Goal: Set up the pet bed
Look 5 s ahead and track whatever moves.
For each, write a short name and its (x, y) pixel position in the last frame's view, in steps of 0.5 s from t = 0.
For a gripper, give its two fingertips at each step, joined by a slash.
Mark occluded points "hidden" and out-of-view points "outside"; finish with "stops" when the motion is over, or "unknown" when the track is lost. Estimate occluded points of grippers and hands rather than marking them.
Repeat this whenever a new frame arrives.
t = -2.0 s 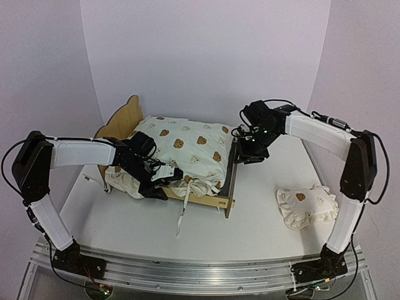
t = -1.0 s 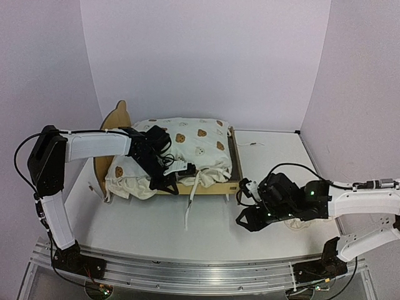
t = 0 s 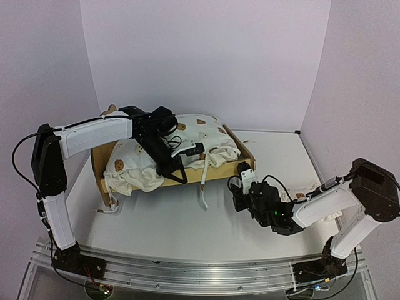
wooden pet bed frame: (170, 156) (170, 156) (161, 156) (153, 157) stops
large bear-print mattress with ties: (172, 151) (172, 150) (164, 150) (157, 153) (155, 155) stops
robot's left gripper: (186, 181)/(186, 182) (186, 180)/(187, 181) (180, 174)/(181, 175) (166, 187)/(167, 188) (165, 183)/(165, 193) (180, 190)/(176, 206) (203, 191)/(199, 210) (208, 207)/(208, 210) (191, 179)/(191, 179) (183, 178)/(183, 179) (182, 178)/(182, 178)
robot's right gripper: (232, 184)/(243, 180) (239, 174)/(239, 174) (228, 206)/(228, 206) (232, 238)/(232, 238) (214, 230)/(215, 230) (204, 222)/(204, 221) (202, 221)/(202, 221) (202, 215)/(202, 215) (201, 205)/(205, 201) (182, 213)/(190, 208) (176, 203)/(183, 201)

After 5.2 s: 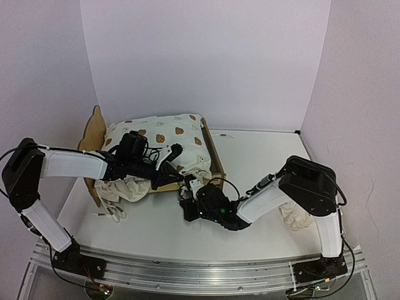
robot's left gripper: (182, 178)/(182, 178) (180, 189)/(180, 189) (182, 179)/(182, 179) (183, 179)/(183, 179) (183, 178)/(183, 178) (182, 181)/(182, 181) (182, 186)/(182, 186) (183, 206)/(182, 213) (181, 194)/(184, 203) (188, 187)/(193, 192) (190, 187)/(195, 191)
robot's right gripper: (181, 203)/(181, 203) (191, 210)/(191, 210) (181, 210)/(191, 205) (182, 199)/(184, 198) (178, 193)/(185, 192) (192, 205)/(192, 205) (200, 204)/(202, 204) (221, 224)/(230, 221) (199, 221)/(209, 215) (198, 223)/(202, 221) (206, 225)/(206, 224)

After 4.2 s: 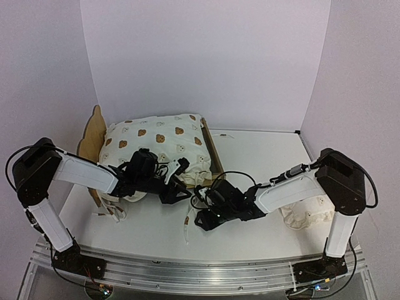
robot's left gripper: (185, 187)/(190, 195) (189, 187)/(195, 192) (191, 186)/(195, 189) (195, 191)/(195, 191) (196, 192)/(196, 192) (182, 184)/(183, 192) (184, 178)/(185, 185) (188, 184)/(188, 190) (190, 183)/(190, 189) (189, 180)/(189, 188) (189, 184)/(189, 186)
robot's right gripper: (196, 223)/(204, 218) (202, 224)/(206, 222) (208, 224)/(208, 224) (214, 190)/(214, 190) (195, 187)/(195, 187) (192, 185)/(192, 185) (191, 189)/(191, 189) (191, 189)/(191, 189) (193, 188)/(193, 188) (192, 187)/(192, 187) (190, 185)/(190, 185)

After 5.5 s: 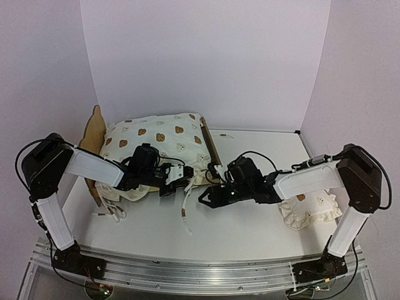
wooden pet bed frame: (151, 157) (151, 157) (151, 157) (152, 157) (153, 156) (153, 156) (153, 156) (153, 156) (153, 156) (181, 156) (207, 156)
large bear-print mattress with ties: (154, 154) (154, 154) (154, 154) (155, 154) (156, 154) (156, 154) (156, 154) (156, 154) (156, 154) (183, 154) (209, 154)
robot's left gripper: (189, 184)/(189, 184) (188, 184)/(188, 184) (188, 184)/(188, 185) (190, 206)/(190, 207) (176, 225)/(176, 225) (182, 215)/(177, 225) (178, 220)/(172, 235) (182, 189)/(184, 210) (155, 130)/(173, 145) (158, 125)/(175, 143) (169, 142)/(176, 161)
robot's right gripper: (199, 200)/(208, 198) (176, 222)/(191, 213) (204, 220)/(204, 220) (249, 147)/(249, 147) (248, 143)/(248, 143) (244, 155)/(247, 154) (250, 223)/(259, 222) (225, 149)/(237, 149) (215, 154)/(222, 154) (246, 164)/(248, 164) (274, 163)/(283, 163)

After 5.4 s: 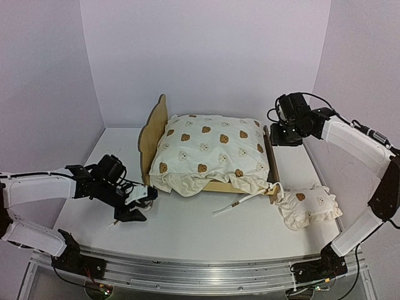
robot's left gripper: (145, 206)/(145, 219) (149, 203)/(150, 214) (169, 166)/(169, 166) (170, 159)/(170, 159) (171, 157)/(171, 157) (170, 156)/(171, 157) (150, 183)/(152, 196) (143, 203)/(145, 212) (148, 207)/(148, 208) (159, 179)/(159, 179) (164, 148)/(164, 149)
robot's right gripper: (270, 140)/(281, 140) (227, 151)/(238, 149) (199, 167)/(207, 163) (166, 189)/(174, 185) (161, 177)/(170, 173) (161, 168)/(161, 168) (176, 161)/(176, 161) (177, 164)/(177, 164) (176, 166)/(176, 166) (202, 160)/(202, 160) (212, 204)/(216, 202)

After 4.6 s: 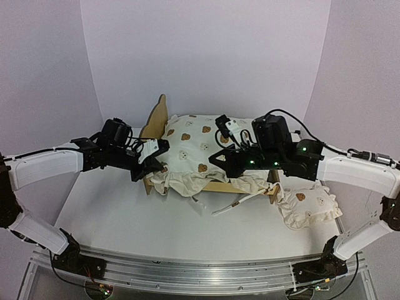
large bear-print mattress with ties: (211, 154) (211, 154) (212, 153) (213, 153) (216, 150) (220, 147) (222, 146) (222, 146) (220, 148) (217, 151) (215, 151)
robot's left gripper: (162, 168)/(162, 168) (164, 148)/(164, 148) (154, 141)/(154, 141) (154, 144)/(154, 144) (170, 147)/(170, 147) (181, 155)/(181, 155) (182, 158)/(182, 158) (178, 168)/(181, 173) (176, 165)/(180, 174) (169, 161)/(173, 171) (165, 167)/(169, 178)
robot's right gripper: (210, 160)/(210, 160) (202, 196)/(209, 191) (174, 174)/(183, 165) (184, 167)/(184, 167) (203, 129)/(203, 129) (205, 130)/(205, 130) (207, 135)/(207, 135) (207, 136)/(207, 136) (204, 138)/(204, 138) (191, 154)/(191, 154) (188, 159)/(200, 158)

